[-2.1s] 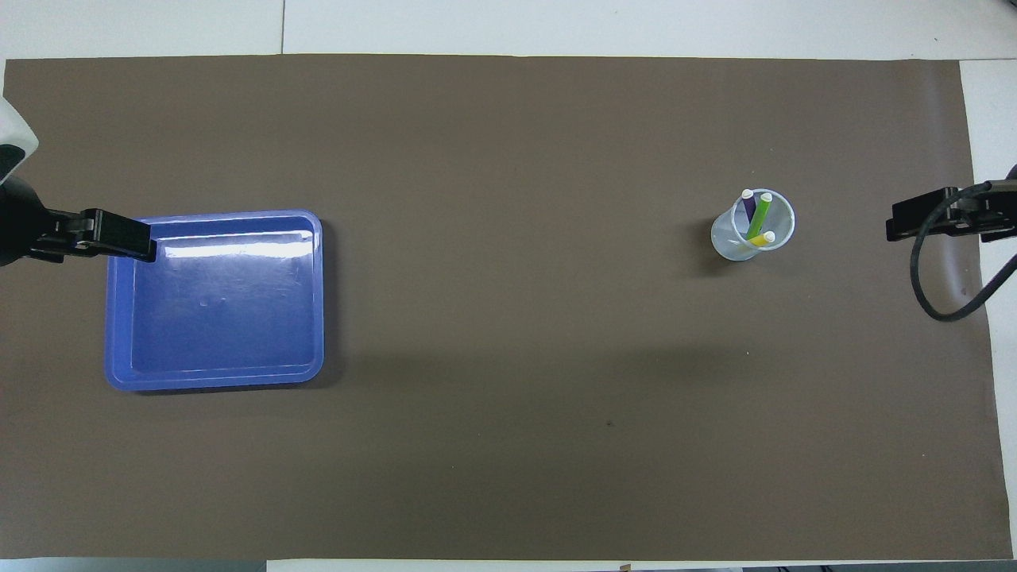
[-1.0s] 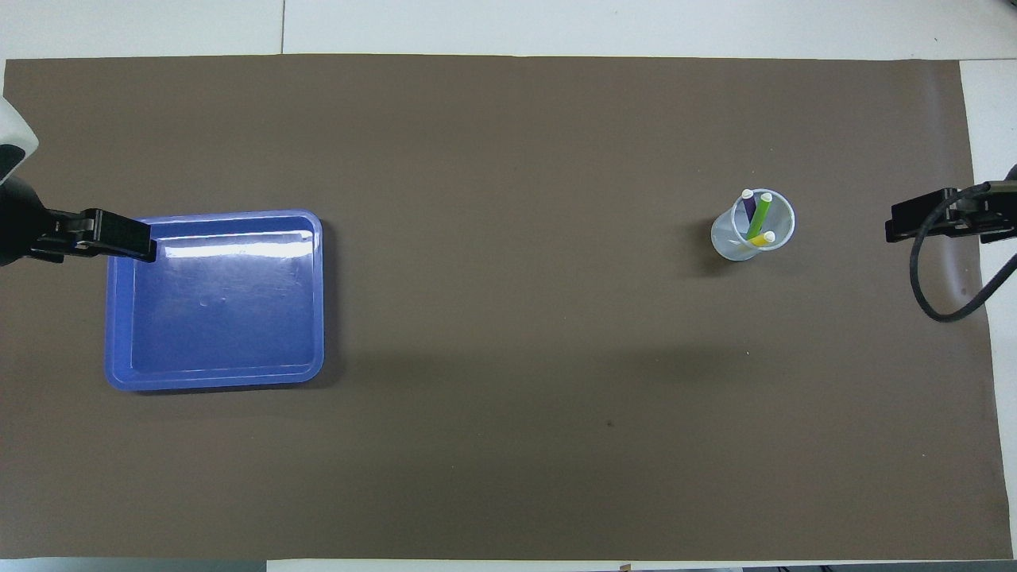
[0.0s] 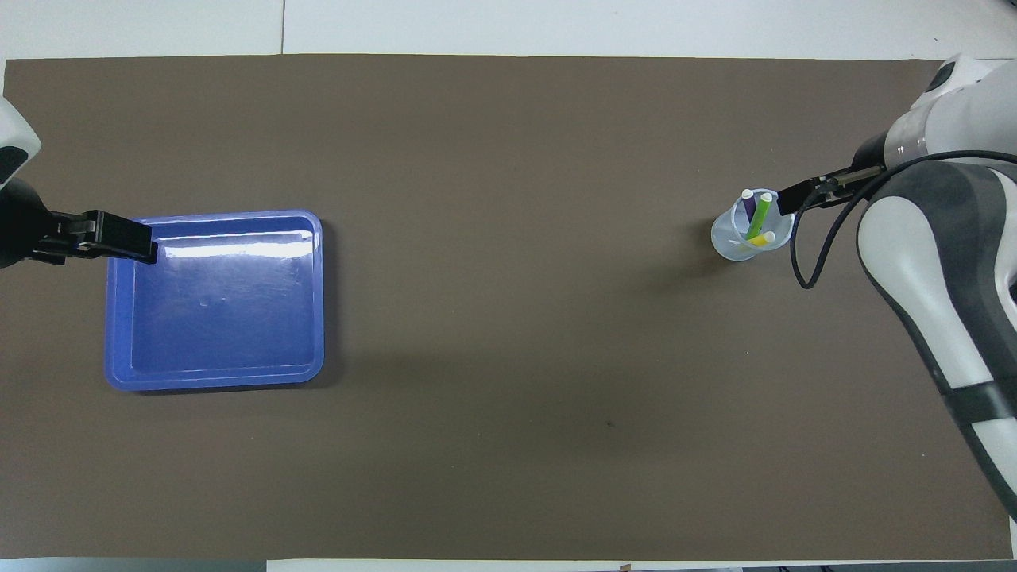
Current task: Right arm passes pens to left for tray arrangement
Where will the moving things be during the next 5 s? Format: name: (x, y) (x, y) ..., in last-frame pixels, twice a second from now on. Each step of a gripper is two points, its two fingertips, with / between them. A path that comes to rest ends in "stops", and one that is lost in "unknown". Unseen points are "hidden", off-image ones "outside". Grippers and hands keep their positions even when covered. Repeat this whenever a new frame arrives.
green pen: (756, 222) (756, 222) (756, 222) (756, 222) (756, 222) (768, 215) (781, 198) (750, 178) (585, 168) (483, 191) (438, 218)
robot's left gripper: (146, 251)/(59, 253) (147, 251)/(59, 253) (147, 251)/(59, 253) (146, 251)/(59, 253) (146, 251)/(59, 253) (146, 251)/(59, 253) (151, 256)/(64, 258) (194, 220)/(129, 266) (249, 160)/(235, 250) (291, 171)/(319, 258) (352, 179)/(378, 264)
robot's right gripper: (848, 192)/(784, 206) (815, 187)/(766, 200) (793, 194)/(756, 204) (787, 199)/(751, 208) (769, 201)/(759, 203) (785, 188)/(774, 191) (824, 163)/(811, 165) (761, 155)/(749, 150) (628, 151)/(620, 139) (510, 191)/(504, 176) (466, 225)/(459, 210)

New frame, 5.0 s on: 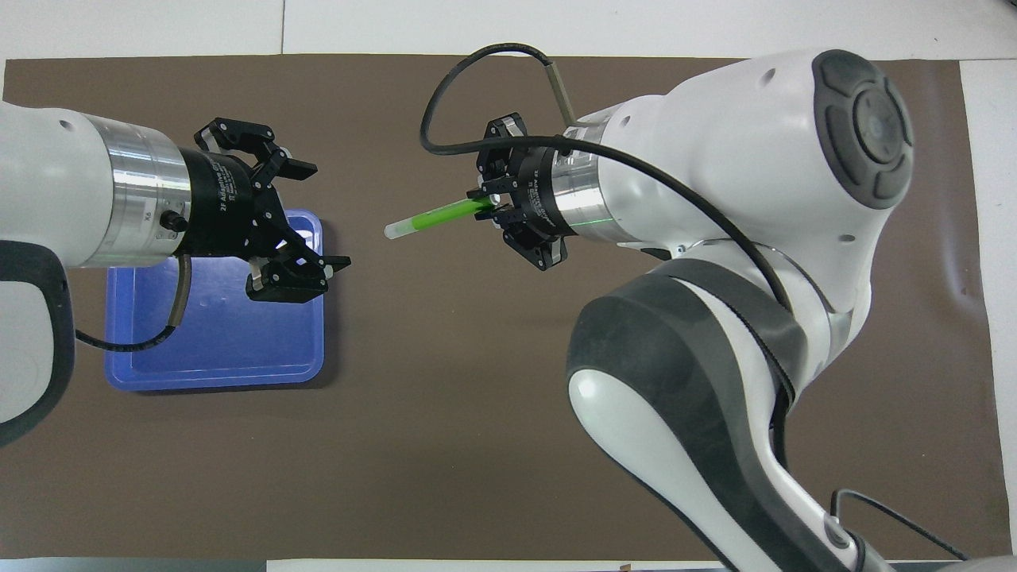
green pen: (440, 216) (413, 238) (415, 237) (416, 236) (416, 235) (418, 230) (408, 217) (369, 217) (260, 259) (231, 291) (236, 294)
robot's left gripper: (344, 177)/(370, 262) (375, 191)/(398, 272) (374, 189)/(398, 268) (386, 204)/(401, 256) (396, 218)/(405, 248) (400, 224)/(404, 239) (390, 213)/(394, 227) (313, 197)/(314, 212) (239, 238)/(233, 248) (231, 264)/(220, 266) (245, 269)/(235, 270)
robot's right gripper: (468, 222)/(462, 207) (456, 229)/(450, 215) (456, 228)/(450, 213) (458, 227)/(451, 212) (458, 227)/(452, 212) (458, 222)/(451, 207) (487, 238)/(453, 180) (629, 225)/(564, 180) (738, 184)/(664, 187) (758, 172)/(699, 186) (753, 182)/(712, 194)

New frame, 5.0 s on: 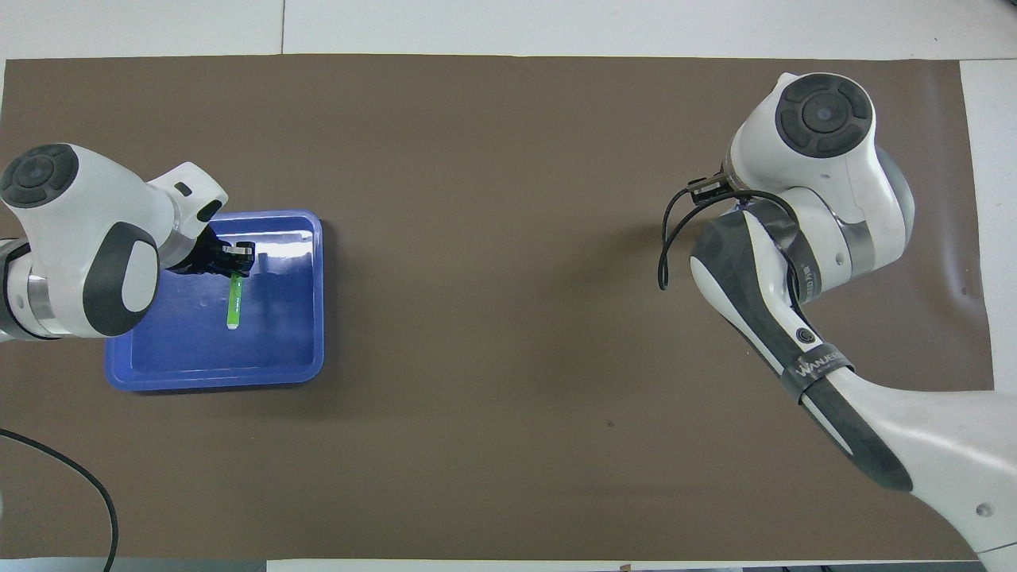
green pen: (235, 294) (242, 291) (243, 291) (256, 289) stops
purple pen: (750, 221) (750, 221) (750, 221) hidden hidden (798, 186) (740, 168) (621, 191) (538, 193) (476, 211) (417, 230)
robot's left gripper: (244, 269)/(234, 270) (248, 267)/(238, 267) (255, 267)/(237, 268) (270, 264)/(214, 269) (267, 262)/(211, 267) (256, 233)/(196, 255) (255, 190)/(219, 257) (262, 162)/(255, 251) (316, 194)/(337, 284) (384, 237)/(417, 322) (370, 218)/(406, 296)
robot's right gripper: (753, 181)/(711, 194) (753, 184)/(720, 194) (758, 188)/(724, 198) (751, 192)/(732, 199) (754, 187)/(743, 191) (799, 154)/(786, 158) (762, 131)/(748, 133) (658, 160)/(647, 153) (541, 172)/(536, 158) (473, 209)/(467, 194) (458, 217)/(452, 202)

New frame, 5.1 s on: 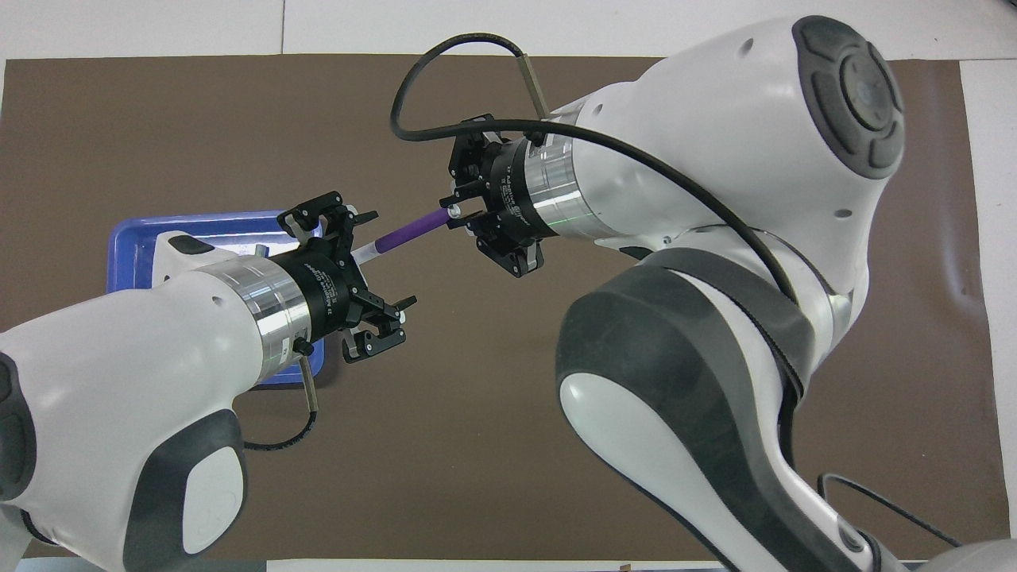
purple pen: (407, 234) (405, 236) (402, 239) (402, 240) (400, 242) (394, 241) (373, 232) (238, 229) (192, 256) (185, 279) (188, 296)
robot's left gripper: (373, 213)/(408, 290) (391, 205)/(422, 282) (398, 217)/(420, 276) (395, 217)/(415, 271) (398, 232)/(405, 248) (396, 231)/(402, 247) (340, 208)/(346, 224) (228, 214)/(229, 229) (187, 245)/(181, 255) (183, 281)/(173, 284) (201, 294)/(190, 296)
robot's right gripper: (456, 218)/(451, 203) (450, 224)/(444, 209) (450, 224)/(444, 209) (450, 225)/(444, 210) (452, 231)/(446, 217) (451, 232)/(444, 215) (505, 246)/(467, 172) (668, 244)/(606, 203) (780, 230)/(710, 222) (790, 230)/(732, 228) (788, 228)/(746, 228)

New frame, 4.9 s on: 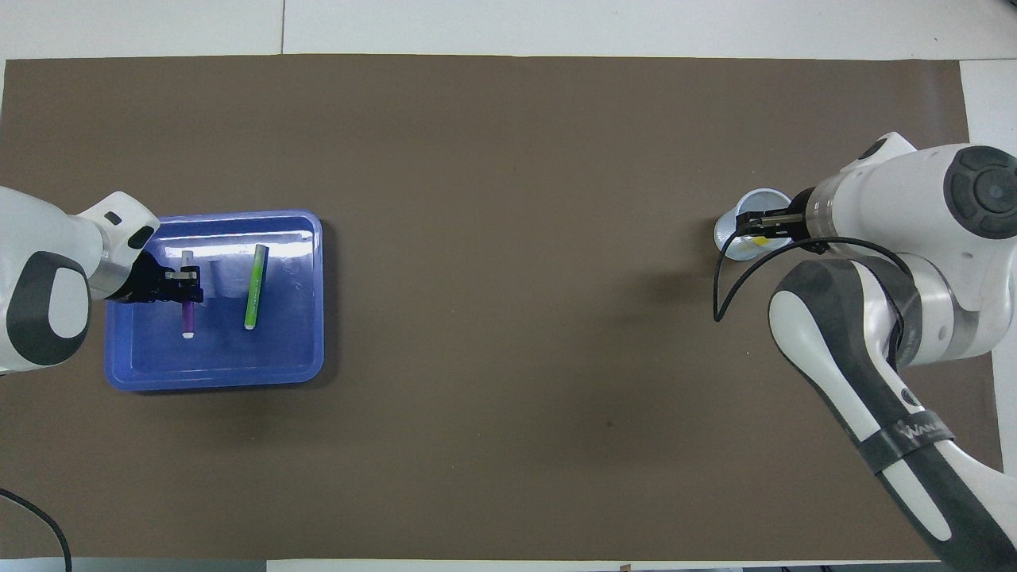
purple pen: (188, 296) (195, 296) (208, 298) stops
yellow pen: (753, 241) (756, 240) (763, 237) (787, 232) (705, 219) (524, 169) (416, 202) (392, 220) (375, 232) stops
robot's left gripper: (196, 293)/(185, 295) (205, 296)/(194, 298) (220, 292)/(168, 299) (203, 278)/(146, 286) (178, 235)/(118, 259) (223, 199)/(178, 263) (273, 169)/(262, 258) (313, 180)/(331, 270) (350, 198)/(370, 284) (349, 188)/(370, 273) (363, 202)/(376, 258)
robot's right gripper: (784, 227)/(742, 228) (782, 232)/(748, 233) (778, 226)/(767, 226) (817, 213)/(804, 213) (700, 197)/(690, 190) (560, 170)/(554, 156) (457, 199)/(452, 183) (427, 220)/(423, 204) (410, 233)/(406, 217) stops

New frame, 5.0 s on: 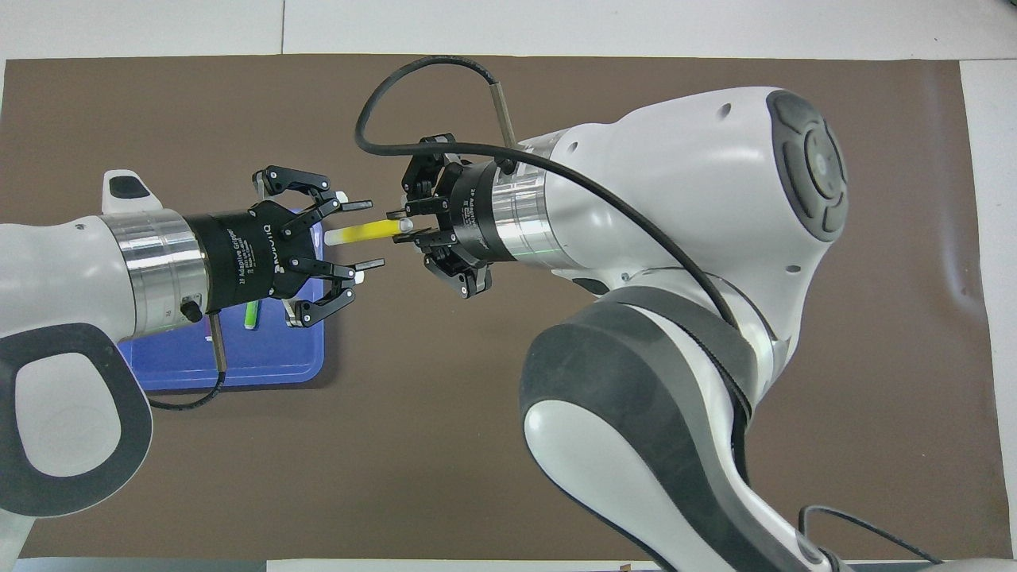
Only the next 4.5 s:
yellow pen: (369, 230) (367, 232) (366, 232) (354, 226) (295, 245) (224, 286) (168, 309) (156, 310) stops
robot's left gripper: (364, 203)/(376, 257) (370, 220)/(373, 236) (368, 218)/(371, 234) (359, 214)/(362, 229) (299, 214)/(300, 229) (223, 265)/(220, 276) (162, 300)/(153, 305) (161, 304)/(151, 306) (160, 303)/(148, 306) (168, 284)/(110, 294)
robot's right gripper: (404, 232)/(399, 215) (403, 233)/(398, 217) (401, 231)/(397, 215) (432, 247)/(412, 181) (570, 236)/(522, 170) (732, 214)/(666, 181) (885, 198)/(806, 185) (994, 221)/(903, 210) (986, 228)/(895, 218) (968, 234)/(877, 226)

